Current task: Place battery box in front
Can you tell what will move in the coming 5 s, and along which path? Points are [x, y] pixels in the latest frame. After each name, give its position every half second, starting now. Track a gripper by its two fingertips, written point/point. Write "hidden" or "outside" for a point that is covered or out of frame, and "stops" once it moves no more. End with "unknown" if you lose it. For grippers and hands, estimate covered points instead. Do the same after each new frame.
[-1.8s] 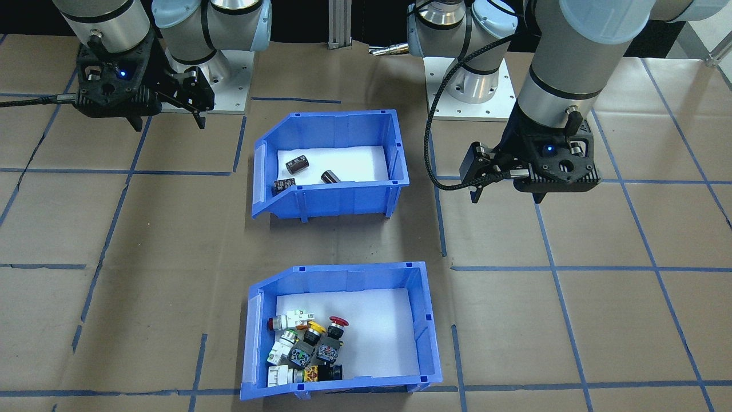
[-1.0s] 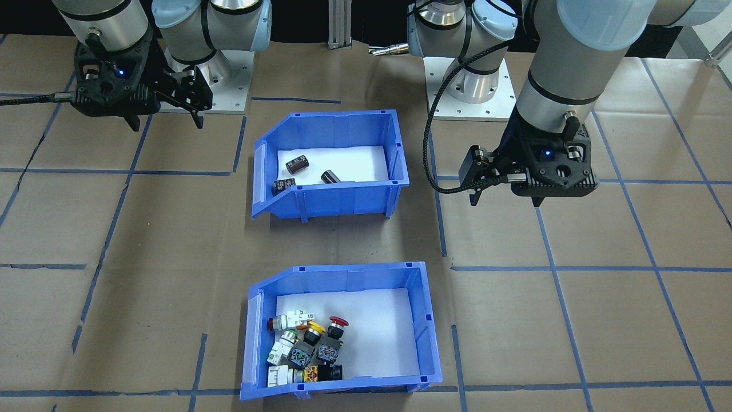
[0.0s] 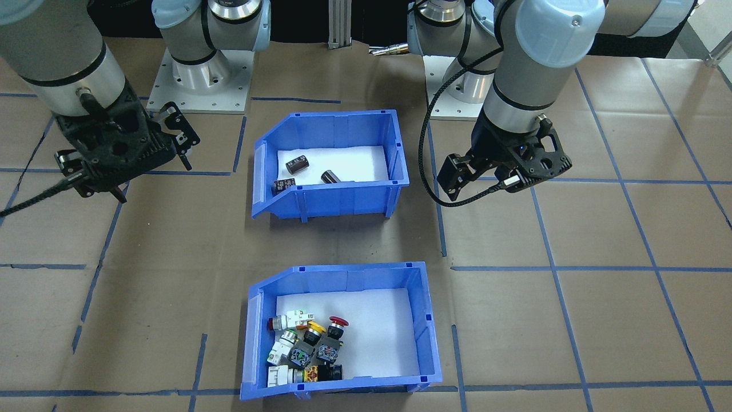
blue bin with black batteries: [332, 165] [332, 165] [332, 165] [332, 165] [332, 165] [332, 165] [332, 165] [345, 170] [369, 178] [393, 188] [418, 239]
blue bin with push buttons: [341, 328] [341, 328] [341, 328] [341, 328] [341, 328] [341, 328] [341, 328] [314, 331] [264, 337] [214, 342] [138, 320]
left gripper: [122, 201]/[189, 169] [214, 220]/[251, 190] [305, 238]/[313, 210] [337, 259]/[338, 232] [351, 281]/[351, 253] [361, 297]/[361, 272] [358, 295]/[358, 282] [326, 295]/[327, 288] [271, 298]/[274, 290] [215, 299]/[219, 292] [117, 270]/[123, 264]
right gripper: [453, 200]/[511, 187] [415, 169]/[452, 151] [377, 138]/[392, 116] [364, 130]/[372, 108] [359, 129]/[364, 108] [354, 128]/[357, 109] [349, 127]/[350, 115] [360, 131]/[361, 124] [384, 141]/[386, 134] [408, 152]/[410, 146] [436, 201]/[439, 193]

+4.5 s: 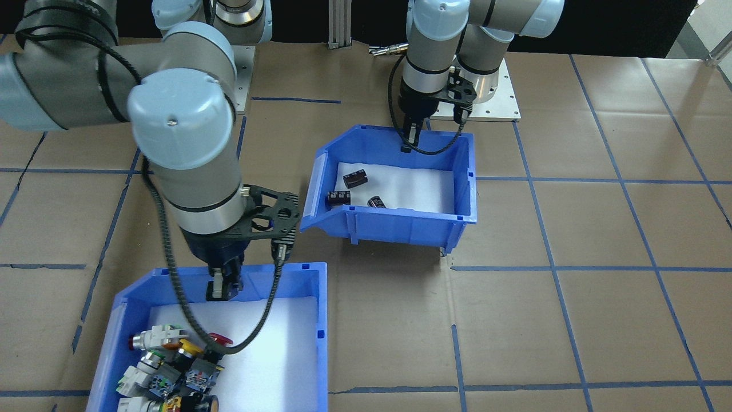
blue bin with black batteries: [392, 187] [417, 238] [413, 286] [353, 321] [334, 331] stops
blue bin with push buttons: [216, 342] [140, 320] [88, 289] [92, 245] [106, 229] [154, 203] [201, 177] [244, 164] [283, 163] [293, 163] [298, 163]
left gripper: [217, 300]/[222, 293] [120, 271]/[126, 265] [57, 237]/[63, 231] [67, 197]/[73, 192] [85, 181]/[91, 177] [142, 156]/[146, 152] [198, 131]/[201, 127] [247, 121]/[249, 116] [291, 123]/[292, 118] [302, 125]/[302, 119] [308, 126]/[308, 119]
right gripper: [407, 151]/[409, 144] [435, 199]/[438, 192] [434, 247]/[437, 238] [377, 284]/[380, 275] [357, 290]/[361, 280] [385, 263]/[411, 249] [414, 235]/[462, 218] [439, 211]/[499, 201] [460, 189]/[525, 195] stops

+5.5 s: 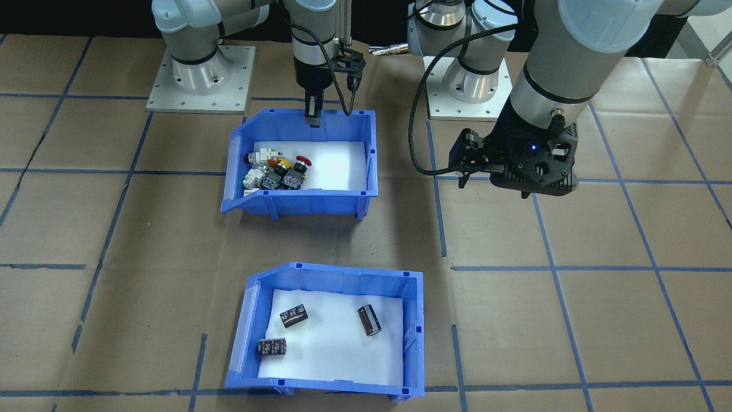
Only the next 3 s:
left gripper: [313, 127]/[313, 120] [284, 126]/[296, 110] [255, 124]/[278, 99] [224, 127]/[258, 103] [190, 133]/[236, 123] [156, 139]/[214, 143] [142, 139]/[202, 145]

